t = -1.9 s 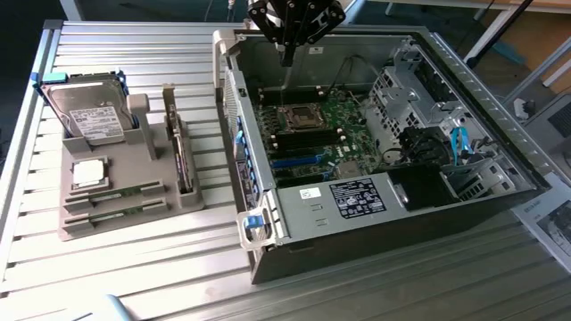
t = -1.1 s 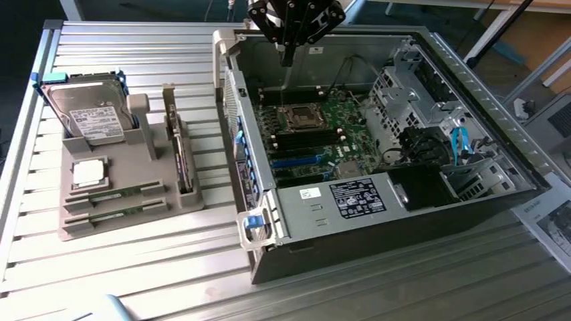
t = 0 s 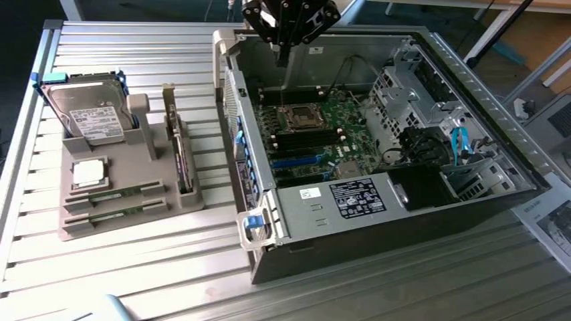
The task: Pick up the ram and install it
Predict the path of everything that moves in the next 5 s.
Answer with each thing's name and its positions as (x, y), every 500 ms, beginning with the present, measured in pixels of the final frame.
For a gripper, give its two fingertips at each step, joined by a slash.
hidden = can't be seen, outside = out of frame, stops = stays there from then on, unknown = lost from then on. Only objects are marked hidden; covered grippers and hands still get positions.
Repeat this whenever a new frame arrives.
black robot gripper: (279, 66)/(284, 66) (274, 66)/(279, 66) (268, 66)/(273, 66) (259, 66)/(263, 66) (248, 67)/(253, 67) (236, 68)/(240, 68) (227, 68)/(232, 68) (219, 68)/(224, 68) (204, 68)/(209, 68) (185, 69)/(191, 69) (163, 70)/(169, 70)

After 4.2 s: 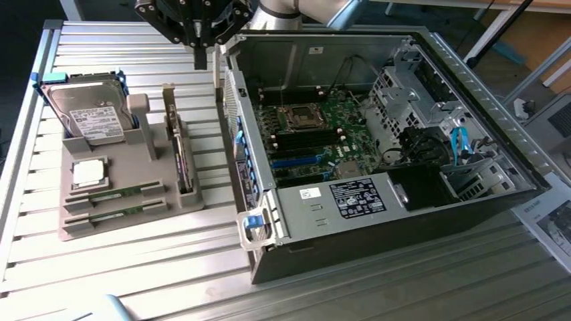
black robot gripper: (198, 69)/(203, 69) (176, 69)/(182, 69) (155, 70)/(161, 70) (133, 70)/(139, 70) (116, 71)/(122, 71) (103, 72)/(109, 72) (96, 72)/(103, 72) (96, 73)/(103, 73) (96, 78)/(102, 78) (95, 85)/(101, 85) (94, 89)/(101, 89)

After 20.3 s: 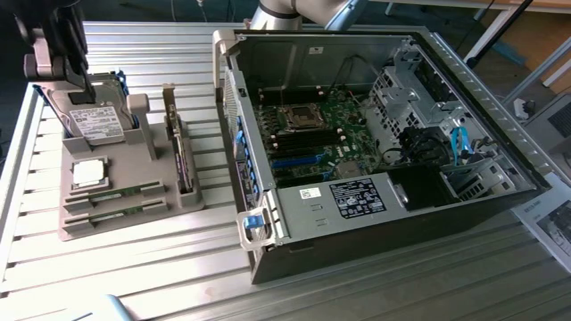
black robot gripper: (82, 103)/(83, 99) (83, 104)/(84, 101) (84, 108)/(85, 104) (85, 114)/(86, 110) (88, 120)/(89, 116) (90, 125)/(91, 121) (90, 125)/(91, 122) (90, 126)/(91, 122) (91, 128)/(92, 124) (92, 131)/(92, 127) (93, 135)/(94, 131)

